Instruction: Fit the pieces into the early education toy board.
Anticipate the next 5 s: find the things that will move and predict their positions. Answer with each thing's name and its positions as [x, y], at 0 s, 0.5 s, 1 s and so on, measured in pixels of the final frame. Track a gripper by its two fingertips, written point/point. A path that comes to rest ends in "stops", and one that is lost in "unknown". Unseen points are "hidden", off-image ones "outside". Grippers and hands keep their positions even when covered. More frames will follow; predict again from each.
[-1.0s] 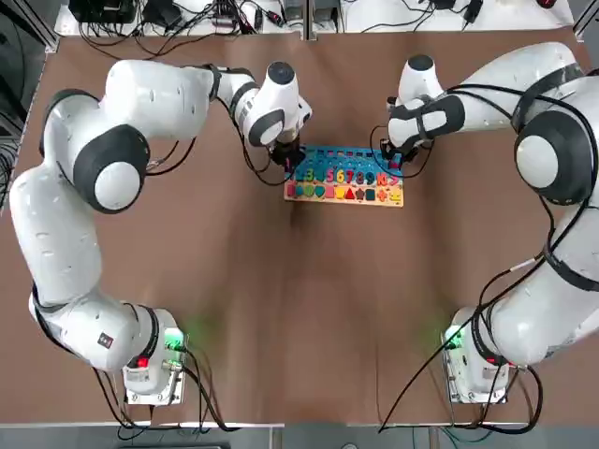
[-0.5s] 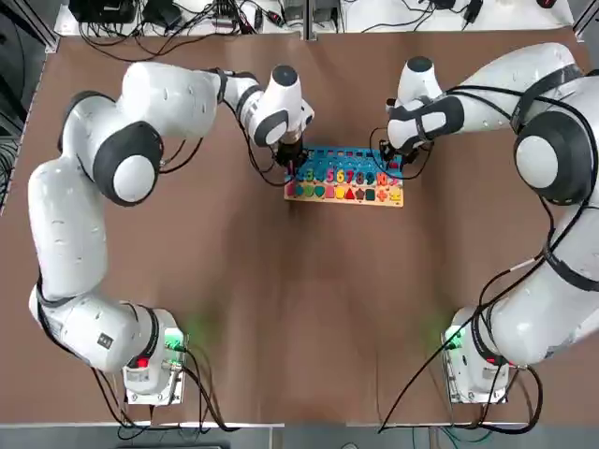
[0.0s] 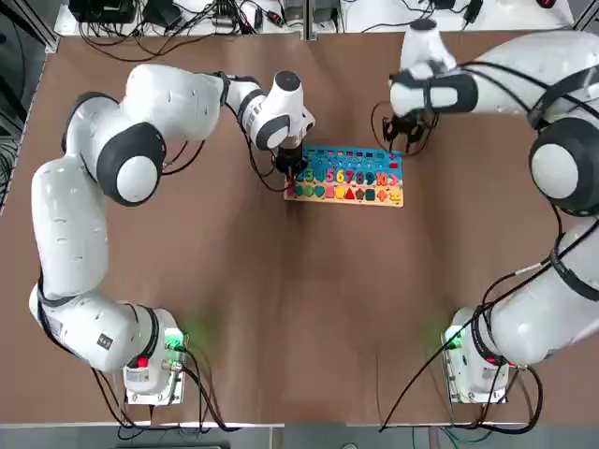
right gripper: [389, 151]/[407, 152] [406, 102]/[433, 106] [415, 80]/[445, 85] [418, 77]/[448, 81] [422, 74]/[452, 77] [421, 80]/[451, 82] [419, 90]/[449, 93] [431, 85]/[462, 88] [456, 61]/[489, 67] [475, 41]/[509, 48] outside

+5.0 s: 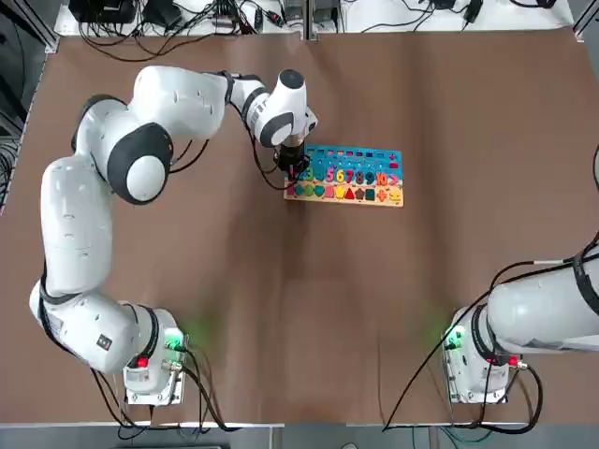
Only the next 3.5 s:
left gripper: [288, 174]/[295, 174] [284, 178]/[297, 178] [281, 173]/[299, 174] [242, 127]/[273, 127] [204, 81]/[247, 80] [166, 35]/[221, 33] outside outside

